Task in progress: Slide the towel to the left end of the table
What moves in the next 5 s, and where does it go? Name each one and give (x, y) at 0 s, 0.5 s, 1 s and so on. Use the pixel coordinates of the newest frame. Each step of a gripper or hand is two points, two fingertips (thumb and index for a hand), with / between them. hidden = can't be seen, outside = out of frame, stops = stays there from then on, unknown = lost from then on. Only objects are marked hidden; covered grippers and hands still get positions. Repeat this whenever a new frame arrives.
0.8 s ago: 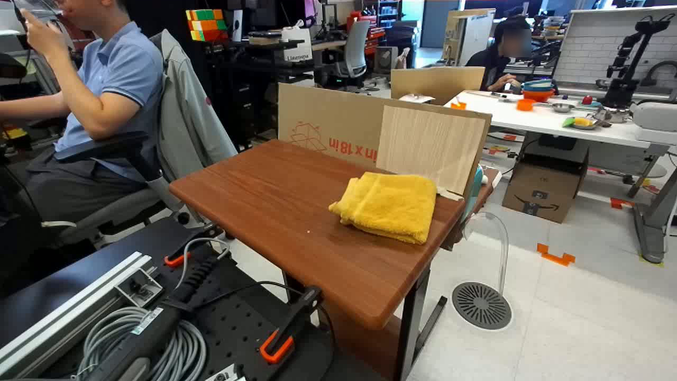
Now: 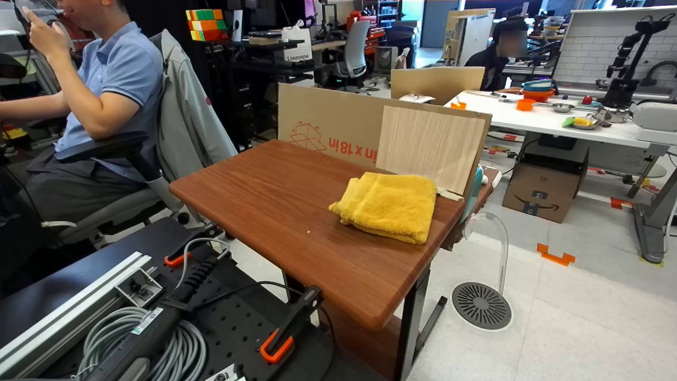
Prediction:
gripper: outside (396, 77)/(349, 66) (423, 144)/(391, 123) (432, 183)/(404, 162) (430, 196)/(399, 179) (421, 212)/(393, 196) (416, 207)/(391, 189) (402, 206)/(382, 186) (409, 214)/(392, 193) (406, 217)/(390, 195) (398, 236)/(384, 213)

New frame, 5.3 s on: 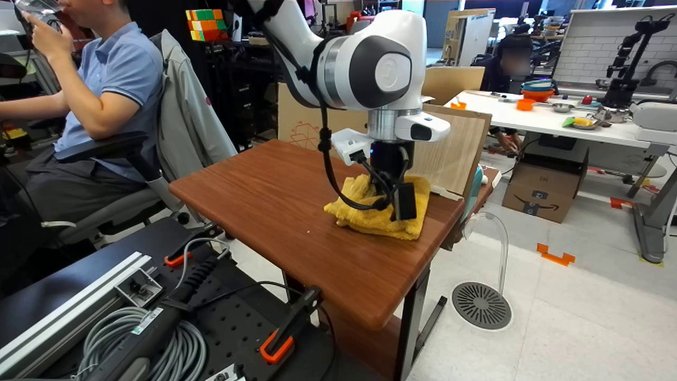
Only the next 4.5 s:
yellow folded towel: (382, 206) (354, 209) (327, 211) (300, 214) (275, 213) (265, 212) (237, 197) (231, 186) (232, 176) (233, 166)
human hand: (61, 25)/(23, 13) (61, 26)/(26, 17) (60, 28)/(29, 22) (59, 28)/(32, 26) (61, 27)/(36, 21) outside outside outside outside (61, 13)/(49, 14)
gripper: (396, 233)/(381, 213) (384, 225)/(361, 211) (363, 220)/(333, 215) (324, 213)/(294, 215) (295, 211)/(266, 214) (294, 219)/(262, 215) (266, 219)/(237, 207) (249, 171)/(232, 154) (284, 147)/(272, 128) (294, 146)/(282, 127)

